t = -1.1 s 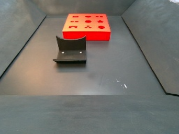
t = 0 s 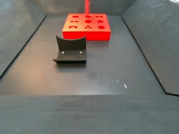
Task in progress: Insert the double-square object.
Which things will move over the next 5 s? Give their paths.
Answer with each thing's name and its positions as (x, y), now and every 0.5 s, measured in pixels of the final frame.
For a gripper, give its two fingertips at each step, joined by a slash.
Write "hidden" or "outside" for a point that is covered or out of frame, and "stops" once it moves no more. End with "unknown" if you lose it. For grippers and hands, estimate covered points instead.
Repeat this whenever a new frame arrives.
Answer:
red double-square peg: (87, 4) (85, 4) (79, 6) (75, 8) (75, 9) (74, 9) (73, 10) (74, 11) (74, 11) (74, 13) (75, 20)
robot gripper: (90, 1)/(85, 1) (87, 2)/(83, 1) (81, 3)/(78, 3) (76, 5)/(74, 4) (76, 6)/(75, 5) (75, 7)/(74, 6) (73, 7)/(73, 6) (74, 8)/(74, 7) (74, 8)/(74, 7) (74, 11)/(74, 10) (75, 17)/(75, 16)

